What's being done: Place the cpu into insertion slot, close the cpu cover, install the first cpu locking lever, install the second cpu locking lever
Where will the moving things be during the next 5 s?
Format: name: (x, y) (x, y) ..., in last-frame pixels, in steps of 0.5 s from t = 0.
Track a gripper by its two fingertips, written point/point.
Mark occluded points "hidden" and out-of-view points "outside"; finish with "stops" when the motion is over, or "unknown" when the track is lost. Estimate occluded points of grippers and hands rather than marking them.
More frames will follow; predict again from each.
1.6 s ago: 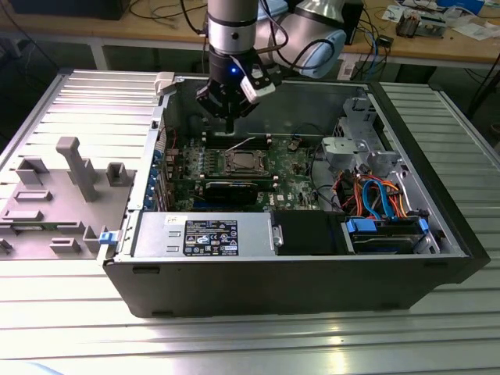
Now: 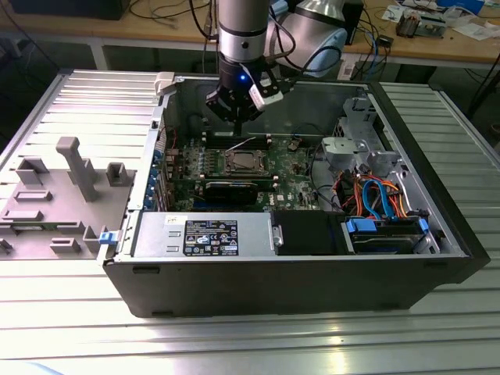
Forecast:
gripper: (239, 136)/(238, 136) (241, 137)/(240, 137) (243, 138)/(242, 138) (244, 140)/(244, 140) (245, 141)/(245, 141) (246, 141)/(246, 141) (248, 142)/(248, 142) (250, 143)/(250, 143) stops

